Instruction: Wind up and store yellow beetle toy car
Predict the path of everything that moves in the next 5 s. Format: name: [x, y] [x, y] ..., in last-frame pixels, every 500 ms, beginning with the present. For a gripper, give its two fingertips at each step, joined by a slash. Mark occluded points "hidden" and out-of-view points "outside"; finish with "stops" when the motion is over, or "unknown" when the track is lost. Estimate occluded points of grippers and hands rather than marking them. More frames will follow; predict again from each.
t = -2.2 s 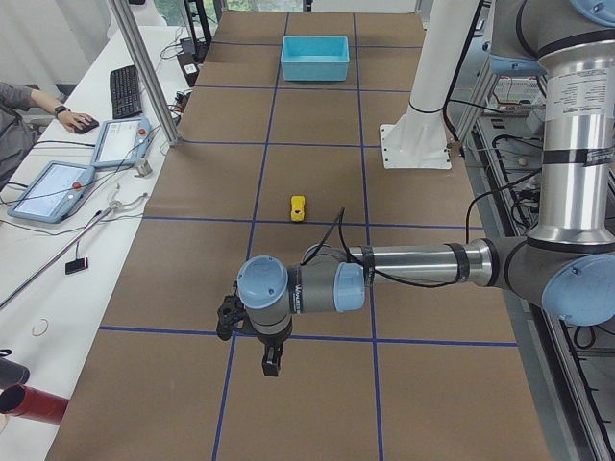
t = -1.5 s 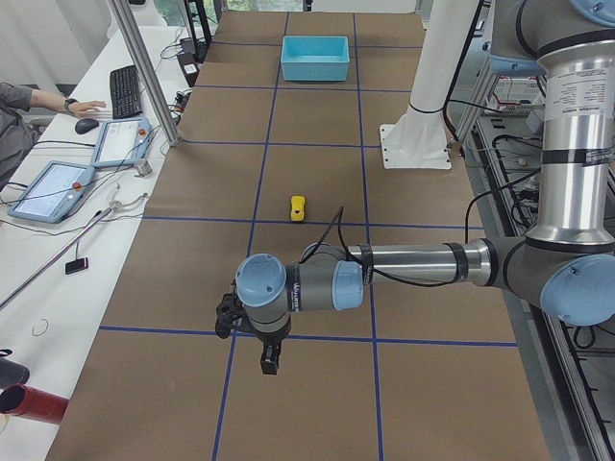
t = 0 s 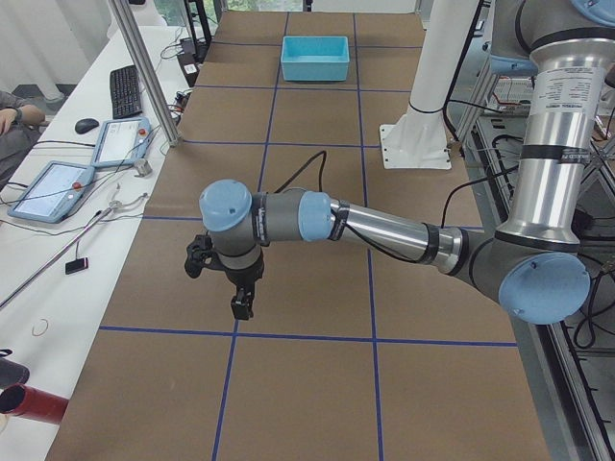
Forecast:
robot's left gripper: [249, 313]/[258, 278] [256, 239]/[275, 216] [274, 197]/[298, 182] [276, 177]/[302, 168] [281, 172]/[308, 170] [272, 173]/[299, 173] [277, 179]/[302, 179] [278, 190]/[302, 189] [282, 195]/[306, 194] [283, 201]/[307, 200] [282, 205]/[305, 203]

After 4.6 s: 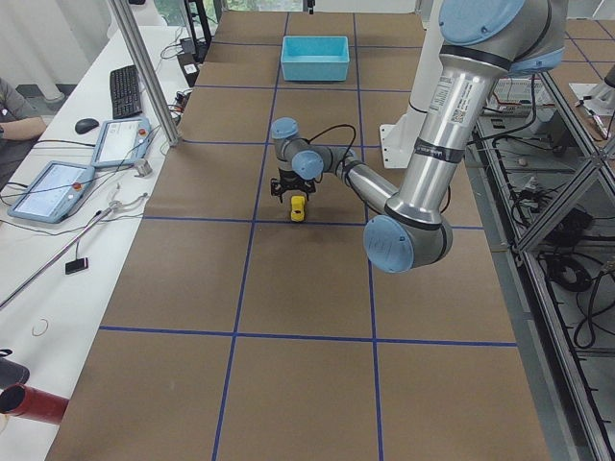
yellow beetle toy car: [298, 208] [298, 208] [298, 208] [295, 206] [294, 200] [294, 192] [295, 186] [296, 184] [298, 185] [300, 186] [302, 190]
robot's left gripper: [283, 202]/[307, 201] [282, 205]/[305, 204] [284, 205]/[303, 205] [291, 205]/[297, 205] [294, 199]/[294, 199] [295, 186]/[295, 186] [297, 178]/[297, 178] [299, 181]/[299, 181] [303, 181]/[303, 181] [304, 182]/[304, 182] [306, 186]/[306, 186]

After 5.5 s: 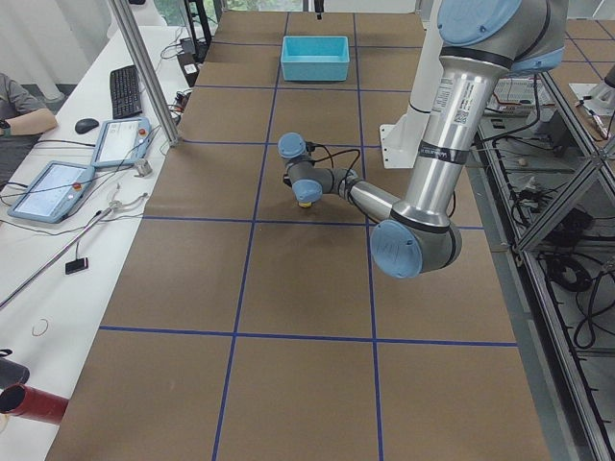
yellow beetle toy car: [304, 194] hidden hidden hidden hidden hidden hidden hidden hidden [315, 149] [316, 135]
robot's left gripper: [306, 190]/[306, 190] [307, 197]/[307, 197] [305, 204]/[305, 204] [306, 209]/[306, 209] [307, 212]/[307, 212] [309, 224]/[309, 224] [308, 247]/[311, 247] [296, 261]/[324, 260] [297, 264]/[325, 263] [293, 267]/[321, 264] [281, 278]/[307, 265]

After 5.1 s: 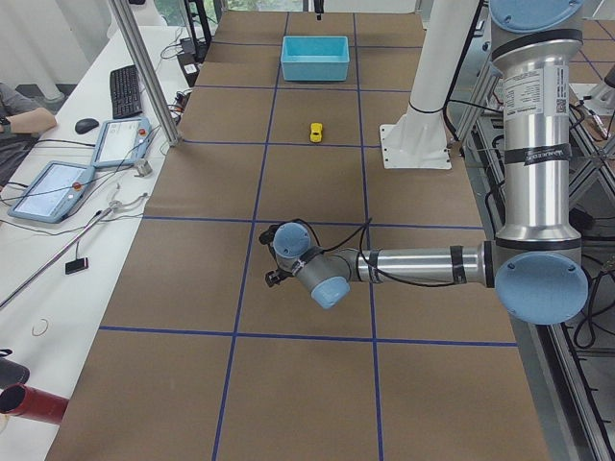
robot's left gripper: [277, 283]/[302, 268] [261, 304]/[281, 282] [261, 324]/[274, 295] [272, 345]/[277, 312] [278, 336]/[278, 301] [278, 337]/[277, 302] [280, 340]/[279, 305] [281, 342]/[280, 307] [279, 338]/[278, 303] stops
robot's right gripper: [323, 24]/[326, 19] [323, 24]/[325, 18] [320, 21]/[322, 15] [319, 28]/[317, 22] [326, 40]/[318, 34] [325, 62]/[311, 57] [321, 82]/[304, 75] [313, 103]/[296, 96] [312, 119]/[294, 113] [328, 123]/[309, 119] [328, 129]/[309, 124]

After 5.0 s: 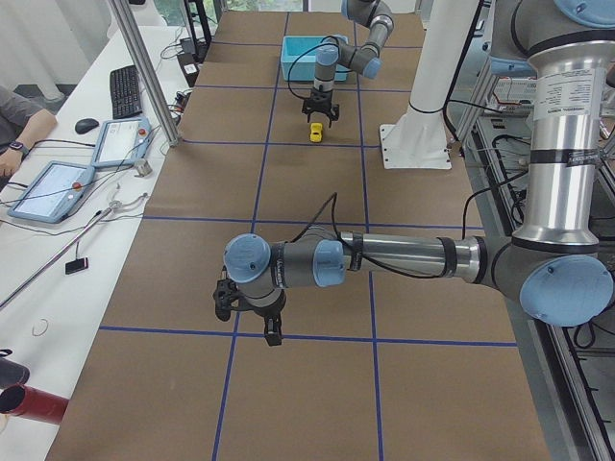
yellow beetle toy car: [316, 133] [316, 133] [316, 133] [316, 130] [315, 121] [314, 113] [309, 86] [306, 57] [306, 43] [309, 49] [312, 55]
robot's right gripper: [328, 129]/[309, 124] [326, 132]/[307, 127] [326, 133]/[307, 128] [323, 134]/[308, 130] [322, 135]/[308, 131] [319, 127]/[310, 125] [316, 89]/[307, 86] [314, 57]/[306, 53] [315, 49]/[308, 46] [315, 56]/[308, 53] [317, 62]/[310, 60]

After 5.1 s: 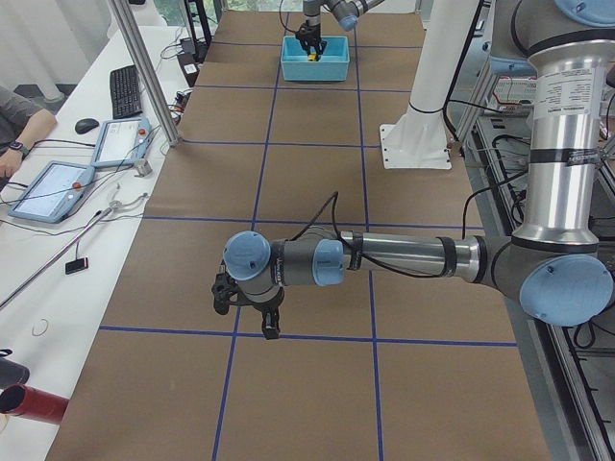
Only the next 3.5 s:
robot's left gripper: [276, 331]/[275, 296] [275, 329]/[275, 295] [273, 328]/[274, 294] [271, 328]/[272, 293] [269, 327]/[271, 292] [263, 327]/[267, 292] stops
robot's right gripper: [319, 64]/[312, 62] [324, 65]/[317, 63] [330, 63]/[315, 59] [326, 43]/[313, 37] [322, 14]/[315, 7] [324, 3]/outside stops

